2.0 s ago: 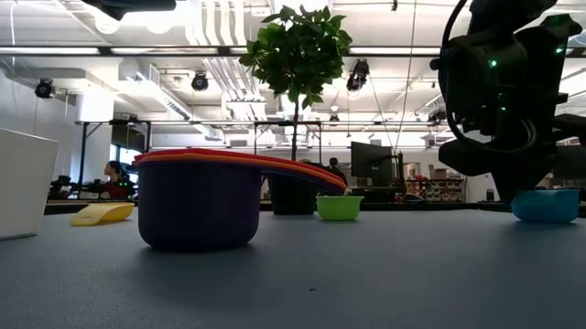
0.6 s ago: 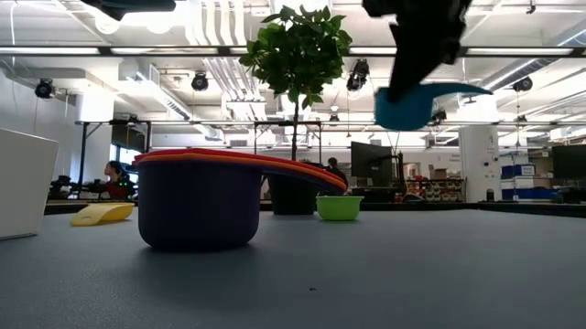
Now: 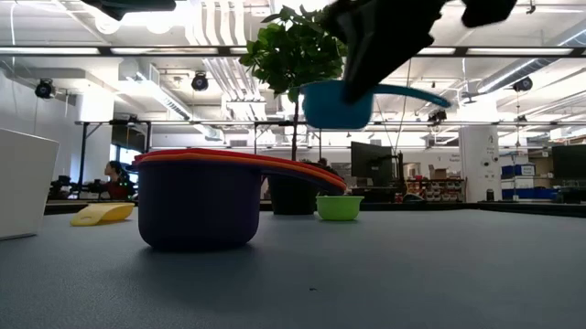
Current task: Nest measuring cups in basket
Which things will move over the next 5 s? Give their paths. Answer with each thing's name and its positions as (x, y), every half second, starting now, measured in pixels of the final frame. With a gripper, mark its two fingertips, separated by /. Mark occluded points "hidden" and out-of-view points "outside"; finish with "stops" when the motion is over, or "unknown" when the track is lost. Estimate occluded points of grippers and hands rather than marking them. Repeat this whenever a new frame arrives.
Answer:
teal measuring cup: (350, 103) (280, 108) (239, 90) (227, 87) (222, 93) (220, 105) (216, 109) (214, 119) (214, 133) (214, 177) (214, 177)
robot's right gripper: (344, 111)/(344, 111) (283, 121)/(283, 121) (246, 95)/(245, 95) (222, 93)/(222, 93) (216, 95)/(216, 95) (219, 109)/(219, 109) (212, 109)/(212, 109) (211, 126)/(211, 126) (213, 130)/(209, 130) (204, 88)/(196, 91) (261, 40)/(260, 42)

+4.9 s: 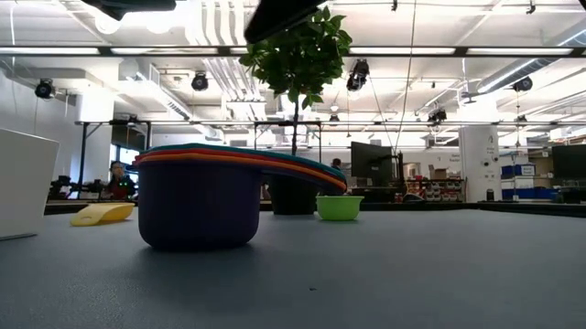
green measuring cup: (339, 207) (339, 207) (339, 207) (339, 207) (339, 207) (338, 206) (340, 206) (342, 207) (347, 207) (330, 178) (301, 130)
robot's right gripper: (249, 42)/(248, 45) (291, 56)/(291, 56) (330, 109)/(330, 109) (318, 119)/(318, 119) (331, 164)/(331, 163) (339, 197)/(335, 194) (336, 196)/(333, 192) (337, 194)/(336, 189) (341, 210)/(340, 208) (313, 175)/(313, 175) (267, 81)/(267, 81)

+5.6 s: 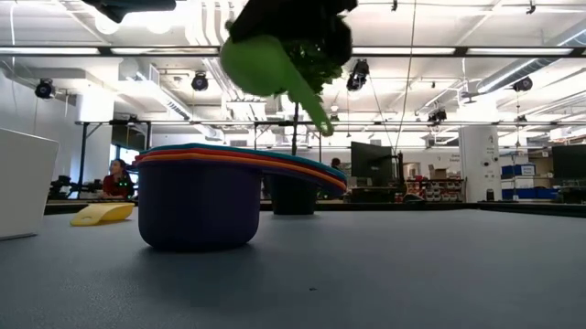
green measuring cup: (266, 73) (253, 83) (244, 90) (240, 98) (220, 142) (209, 168) (209, 168) (209, 168) (209, 168) (213, 167) (214, 167)
robot's right gripper: (234, 46)/(235, 47) (213, 84)/(214, 84) (197, 86)/(197, 87) (196, 103)/(197, 103) (184, 107)/(189, 110) (192, 105)/(207, 112) (266, 141)/(266, 141) (278, 179)/(278, 179) (279, 192)/(279, 192) (281, 184)/(281, 184) (287, 183)/(287, 183)

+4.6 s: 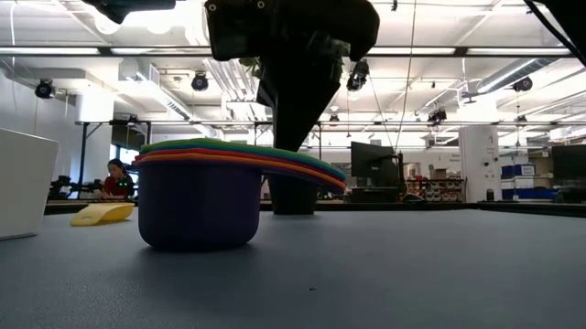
robot's left gripper: (173, 3)/(173, 3) (173, 3)/(173, 3) (174, 3)/(174, 3) (173, 3)/(173, 3) (176, 0)/(176, 0) (198, 17)/(198, 17) (221, 80)/(221, 80) (226, 164)/(226, 164) (223, 182)/(227, 185) (226, 189)/(230, 192) (227, 192)/(230, 195)
robot's right gripper: (282, 183)/(282, 183) (287, 182)/(287, 182) (282, 138)/(282, 138) (305, 112)/(305, 112) (316, 78)/(316, 78) (331, 25)/(331, 25) (338, 21)/(338, 21) (338, 22)/(338, 22) stops

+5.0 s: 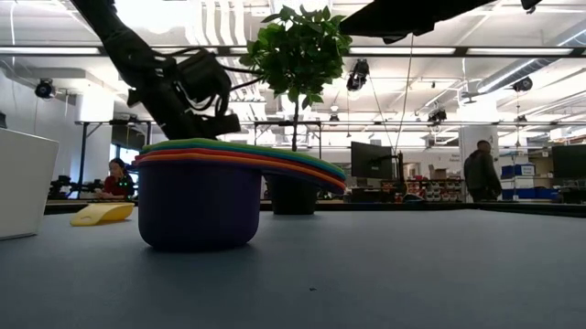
blue measuring cup: hidden hidden hidden hidden (206, 33) (199, 46) (210, 114) (176, 155) stops
robot's left gripper: (227, 192)/(230, 195) (225, 207)/(227, 210) (229, 187)/(229, 187) (243, 110)/(243, 110) (247, 18)/(247, 18) (256, 51)/(256, 51) (260, 96)/(253, 95) (259, 81)/(251, 79) (133, 106)/(129, 105) (109, 156)/(109, 156) (106, 157)/(106, 157)

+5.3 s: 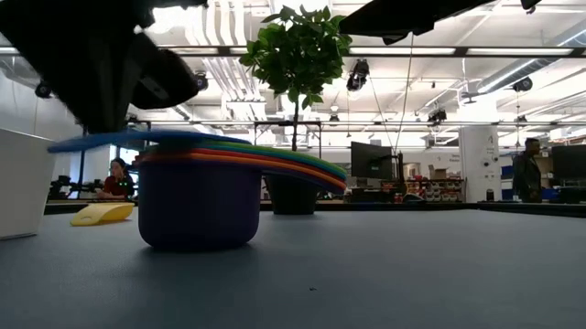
blue measuring cup: (179, 153) (181, 154) (181, 154) (181, 154) (189, 154) (189, 154) (203, 153) (216, 152) stops
robot's left gripper: (110, 136)/(110, 136) (158, 93)/(158, 93) (93, 94)/(93, 93) (82, 150)/(82, 150) (137, 130)/(137, 130) (61, 114)/(61, 114) (103, 195)/(103, 195) (228, 153)/(228, 153) (244, 120)/(244, 120) (267, 34)/(267, 34) (278, 73)/(278, 73)
robot's right gripper: (339, 25)/(339, 25) (339, 26)/(339, 26) (348, 65)/(348, 65) (334, 167)/(334, 167) (309, 185)/(309, 185) (308, 177)/(308, 177) (306, 176)/(306, 176) (306, 176)/(306, 176) (304, 153)/(304, 153) (336, 69)/(336, 69) outside

